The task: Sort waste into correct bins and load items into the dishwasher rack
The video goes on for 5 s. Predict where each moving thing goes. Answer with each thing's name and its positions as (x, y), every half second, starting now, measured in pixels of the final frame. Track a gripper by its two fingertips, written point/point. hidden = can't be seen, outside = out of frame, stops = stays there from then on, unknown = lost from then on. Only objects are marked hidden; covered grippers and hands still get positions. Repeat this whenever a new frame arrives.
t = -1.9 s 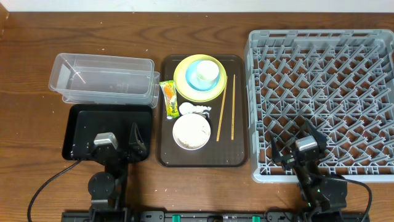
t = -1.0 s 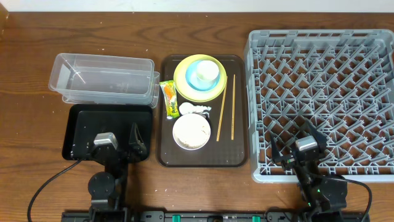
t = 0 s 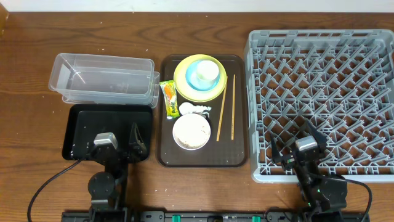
robot's left gripper: (106, 127)/(135, 124) (106, 127)/(135, 124) (106, 127)/(135, 124) (106, 127)/(135, 124) (106, 127)/(135, 124) (106, 127)/(135, 124) (106, 127)/(135, 124) (105, 126)/(134, 123) (109, 117)/(140, 119) (118, 108)/(142, 107) (147, 107)/(148, 107)

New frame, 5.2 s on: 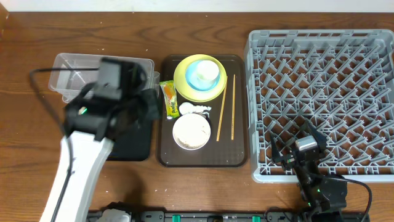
crumpled white napkin: (194, 109) (194, 109) (194, 109) (194, 110) (195, 111) (197, 112) (196, 112) (186, 102) (140, 67) (127, 76) (117, 84)
robot's left gripper: (157, 103)/(158, 102) (169, 95)/(179, 93) (181, 102)/(192, 101) (178, 104)/(190, 103) (181, 105)/(193, 105) (183, 106)/(196, 106) (189, 108)/(189, 108) (182, 90)/(182, 90) (127, 64)/(128, 64) (108, 76)/(121, 70) (117, 74)/(130, 69)

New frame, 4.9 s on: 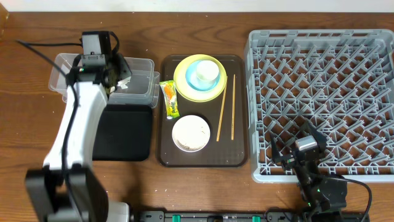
yellow-green snack wrapper: (169, 99) (169, 99) (169, 99) (169, 99) (169, 99) (169, 99) (169, 99) (170, 100) (169, 94) (158, 84) (132, 76)
robot's left gripper: (109, 71)/(123, 65) (152, 97)/(159, 95) (162, 98)/(169, 97) (172, 97)/(179, 96) (174, 97)/(181, 96) (171, 95)/(178, 95) (171, 96)/(177, 95) (171, 99)/(178, 98) (172, 98)/(173, 98) (155, 70)/(156, 70) (124, 69)/(125, 69)

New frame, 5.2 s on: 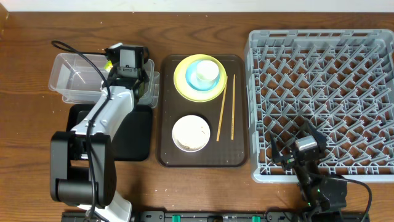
yellow-green snack wrapper: (122, 73) (128, 77) (134, 82) stops
white bowl: (191, 133) (191, 133) (191, 133) (191, 133) (191, 133) (191, 133) (191, 133) (189, 132) (188, 129) (185, 126) hidden
rice: (191, 134) (191, 134) (191, 134) (191, 134) (191, 134) (191, 134) (191, 134) (189, 133) (188, 130) (185, 128) hidden
robot's left gripper: (125, 73)/(127, 72) (136, 74)/(139, 72) (144, 74)/(148, 72) (144, 73)/(149, 71) (141, 75)/(148, 72) (175, 122)/(182, 121) (170, 130)/(177, 130) (170, 133)/(177, 133) (170, 129)/(171, 129) (156, 122)/(172, 121) (189, 122)/(200, 123)

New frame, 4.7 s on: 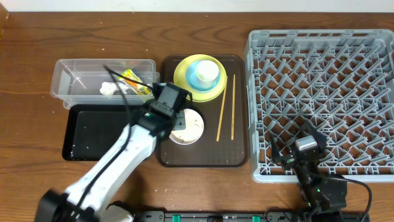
robot's left gripper: (164, 115)/(178, 114) (199, 126)/(208, 128) (200, 128)/(209, 129) (199, 126)/(208, 127) (200, 127)/(207, 128) (201, 126)/(208, 127) (202, 127)/(204, 128) (202, 127)/(203, 127) (201, 121)/(202, 121) (163, 98)/(164, 98) (137, 103)/(137, 103)

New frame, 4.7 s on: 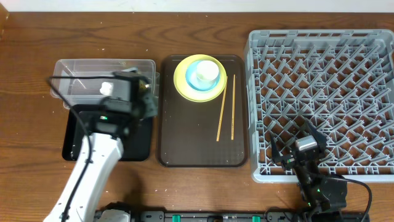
white bowl: hidden hidden (141, 117) (132, 111) (119, 117) (105, 115) (103, 113) (108, 112) (122, 113) (149, 119) (176, 124)
robot's left gripper: (143, 99)/(144, 98) (140, 107)/(141, 106) (146, 105)/(147, 105) (128, 99)/(128, 99) (108, 109)/(108, 109) (94, 109)/(94, 108) (93, 107)/(92, 107) (97, 104)/(97, 104) (106, 101)/(106, 101) (157, 101)/(158, 101) (197, 126)/(198, 126)

